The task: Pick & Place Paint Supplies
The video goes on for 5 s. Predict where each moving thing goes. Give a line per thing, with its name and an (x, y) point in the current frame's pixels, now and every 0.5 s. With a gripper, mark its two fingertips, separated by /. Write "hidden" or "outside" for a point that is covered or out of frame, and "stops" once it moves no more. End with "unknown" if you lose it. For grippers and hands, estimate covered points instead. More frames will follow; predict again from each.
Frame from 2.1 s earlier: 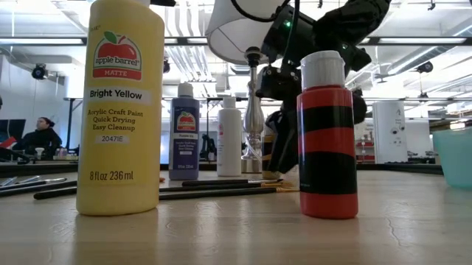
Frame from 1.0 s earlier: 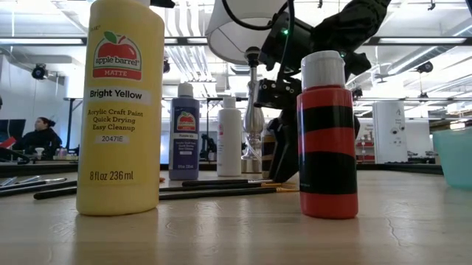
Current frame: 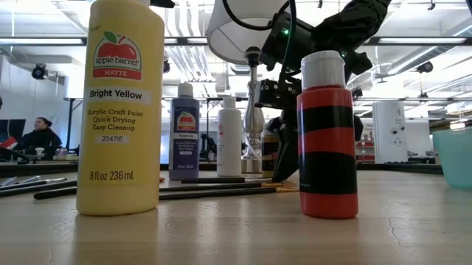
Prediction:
black paintbrush with silver ferrule: (232, 180) (240, 169) (252, 67) hidden hidden hidden hidden hidden hidden hidden hidden
left gripper: (175, 5)/(170, 3) (175, 5)/(170, 3) (183, 8)/(178, 6) (204, 7)/(200, 4) (229, 5)/(224, 1) outside outside outside outside outside outside
right gripper: (274, 182)/(277, 183) (286, 167)/(290, 169) (294, 84)/(298, 85) outside outside outside outside outside outside outside outside

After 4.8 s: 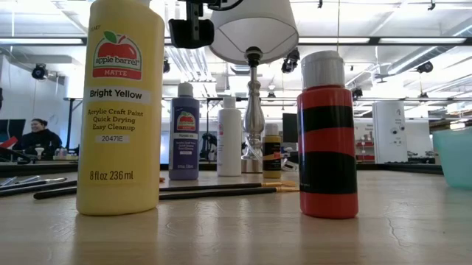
black paintbrush with silver ferrule: hidden hidden (182, 1) (183, 9) (177, 25) hidden hidden hidden hidden hidden hidden
left gripper: outside outside outside (190, 7)/(185, 4) (184, 19)/(180, 13) (163, 42)/(159, 35) (143, 65)/(137, 62) (132, 89)/(126, 86) (126, 107)/(120, 104) (125, 115)/(119, 112) (127, 121)/(119, 119)
right gripper: outside (288, 6)/(291, 14) (293, 45)/(300, 50) (296, 87)/(307, 91) (295, 103)/(308, 107) (297, 108)/(310, 113) stops

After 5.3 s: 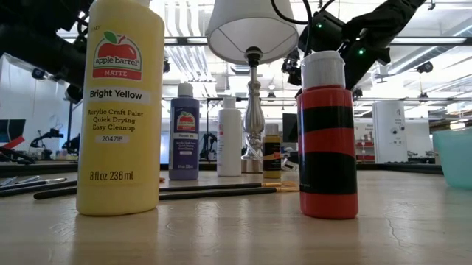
left gripper: (128, 124)/(118, 121) (135, 122)/(114, 120) (139, 103)/(121, 102) (156, 53)/(142, 50) outside outside outside outside outside outside outside
right gripper: (300, 110)/(313, 114) (300, 110)/(313, 114) (300, 110)/(313, 114) (300, 110)/(313, 114) (298, 110)/(310, 113) (277, 120)/(289, 121) (263, 90)/(272, 96) (249, 59)/(254, 71) (258, 73)/(265, 83) (272, 98)/(283, 106) (286, 123)/(300, 128)

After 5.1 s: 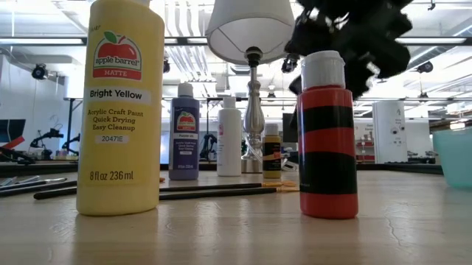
black paintbrush with gold ferrule: (223, 187) (223, 187) (223, 187) (223, 187) (223, 186) (264, 125) (259, 57) (235, 23) hidden hidden hidden
right gripper: (288, 128)/(304, 132) (286, 170)/(301, 174) (280, 183)/(293, 186) (281, 183)/(288, 186) (288, 183)/(292, 185) (309, 121)/(313, 123) (307, 61)/(310, 63) (283, 24)/(286, 26) outside outside outside

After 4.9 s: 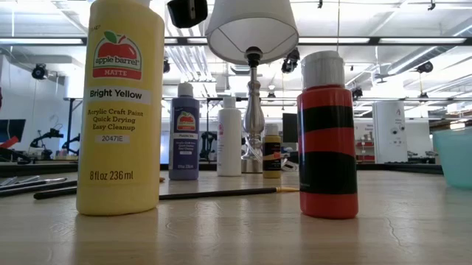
black paintbrush with gold ferrule: hidden hidden hidden hidden hidden hidden (228, 6) (202, 19) (173, 15) (167, 28) hidden
left gripper: outside outside outside outside outside outside outside (204, 1)/(198, 0) (175, 4)/(169, 1) (161, 14)/(156, 11) (145, 31)/(139, 28)
right gripper: outside outside outside outside outside outside outside (282, 77)/(289, 79) (277, 100)/(284, 102) (273, 93)/(281, 99) (277, 107)/(285, 113)

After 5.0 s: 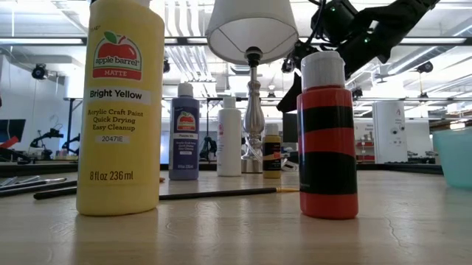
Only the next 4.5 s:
left gripper: (145, 31)/(139, 28) (136, 55)/(130, 52) (131, 79)/(125, 77) (128, 96)/(121, 93) (129, 103)/(116, 101) (135, 100)/(116, 98) (141, 88)/(123, 85) (151, 62)/(134, 59) (164, 24)/(153, 21) outside
right gripper: (277, 107)/(285, 113) (277, 108)/(285, 113) (278, 110)/(285, 114) (278, 110)/(285, 114) (278, 110)/(286, 114) (279, 110)/(286, 114) (278, 110)/(286, 114) (278, 110)/(285, 114) (274, 104)/(281, 109) (263, 77)/(268, 86)

